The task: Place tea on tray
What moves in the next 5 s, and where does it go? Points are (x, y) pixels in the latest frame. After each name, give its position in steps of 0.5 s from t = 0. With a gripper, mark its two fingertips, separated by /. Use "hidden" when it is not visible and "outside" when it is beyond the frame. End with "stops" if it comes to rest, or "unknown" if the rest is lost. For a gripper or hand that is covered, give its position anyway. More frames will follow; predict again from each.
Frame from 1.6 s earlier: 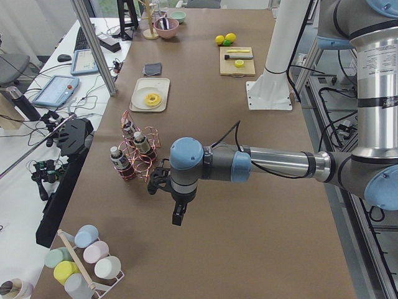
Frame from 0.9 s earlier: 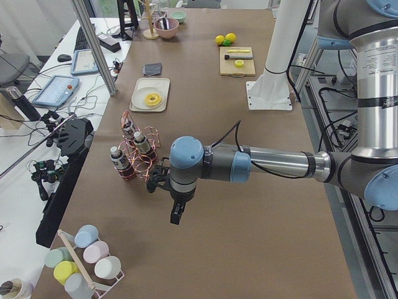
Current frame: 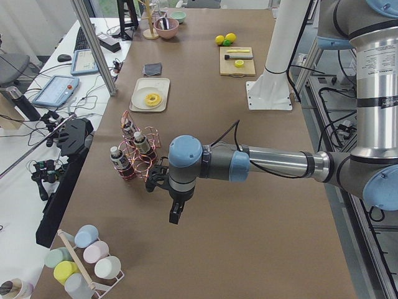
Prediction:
robot's left gripper: (176, 220)/(183, 198) (176, 221)/(184, 198) (176, 221)/(184, 199) (177, 222)/(184, 199) (175, 219)/(183, 197) (153, 193)/(166, 175) (150, 163)/(162, 147) (158, 145)/(166, 129) (159, 135)/(162, 119) (144, 137)/(147, 122) (139, 137)/(143, 123)

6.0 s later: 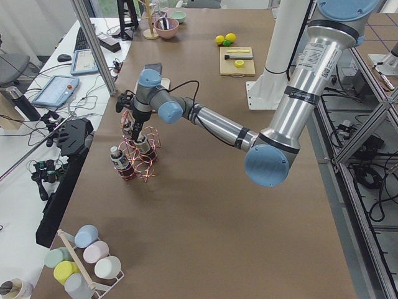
tea bottle with white cap: (145, 147) (145, 147) (145, 147) (145, 147) (144, 142) (142, 137) (155, 125) (167, 112) (180, 100) (188, 89) (196, 79)
robot's left gripper: (135, 140)/(139, 128) (136, 141)/(140, 130) (136, 141)/(139, 131) (136, 140)/(139, 133) (136, 136)/(138, 131) (135, 127)/(137, 121) (138, 114)/(140, 109) (146, 104)/(148, 99) (175, 86)/(176, 82) (191, 68)/(190, 64) (196, 63)/(196, 60)

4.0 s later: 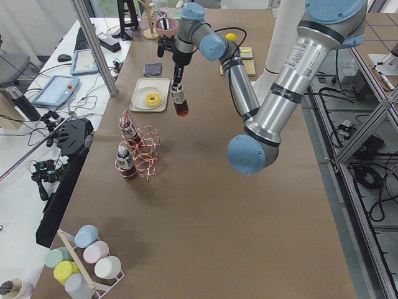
tea bottle with white cap: (180, 100) (188, 90) (195, 79) (199, 77) (200, 81) stops
robot's left gripper: (174, 87)/(175, 83) (190, 68)/(190, 64) (196, 63)/(196, 60) (198, 65)/(198, 62) (199, 70)/(199, 67) (200, 73)/(200, 69) (198, 70)/(199, 61) (189, 77)/(190, 67) (181, 99)/(181, 88) (179, 133)/(181, 122) (171, 183)/(178, 167)
robot's right gripper: (191, 0)/outside (191, 0)/outside (191, 0)/outside (191, 0)/outside (191, 0)/outside (191, 0)/outside (191, 0)/outside outside outside (186, 8)/(186, 3) (189, 25)/(189, 20)

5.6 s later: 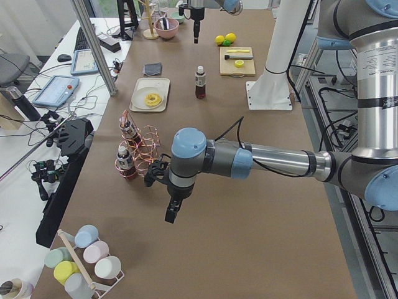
tea bottle with white cap: (200, 83) (200, 83) (200, 83) (200, 83) (200, 83) (200, 83) (200, 83) (196, 80) (181, 71) (169, 67) (160, 69)
robot's left gripper: (171, 221)/(180, 199) (172, 225)/(181, 202) (171, 224)/(180, 202) (170, 225)/(179, 203) (168, 225)/(177, 203) (167, 225)/(176, 203) (164, 226)/(174, 204) (160, 225)/(169, 203) (156, 223)/(166, 201) (154, 220)/(164, 198) (150, 218)/(161, 197)
robot's right gripper: (195, 43)/(196, 37) (199, 58)/(199, 50) (199, 66)/(199, 58) (198, 69)/(198, 60) (198, 72)/(198, 65) (198, 72)/(198, 66) (197, 71)/(198, 68) (194, 67)/(194, 64) (180, 56)/(180, 53) (155, 51)/(156, 48) (142, 54)/(143, 51)

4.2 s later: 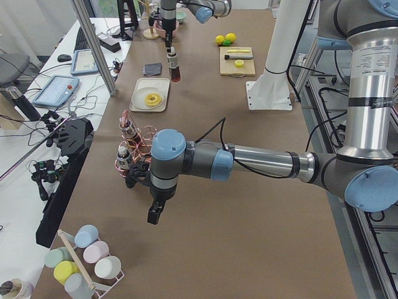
tea bottle with white cap: (173, 66) (165, 68) (156, 69) (148, 71) stops
robot's left gripper: (155, 221)/(165, 200) (152, 219)/(163, 198) (147, 218)/(158, 196) (144, 217)/(156, 195) (143, 217)/(155, 196) (142, 216)/(154, 195) (141, 216)/(153, 194) (142, 217)/(154, 195) (144, 218)/(156, 196) (147, 221)/(158, 199) (166, 231)/(174, 208)
robot's right gripper: (168, 52)/(168, 49) (147, 52)/(148, 49) (141, 56)/(141, 53) (142, 58)/(143, 55) (143, 59)/(144, 56) (143, 57)/(145, 50) (151, 44)/(153, 36) (173, 35)/(174, 26) (182, 20)/(180, 10) (188, 5)/outside (197, 0)/outside

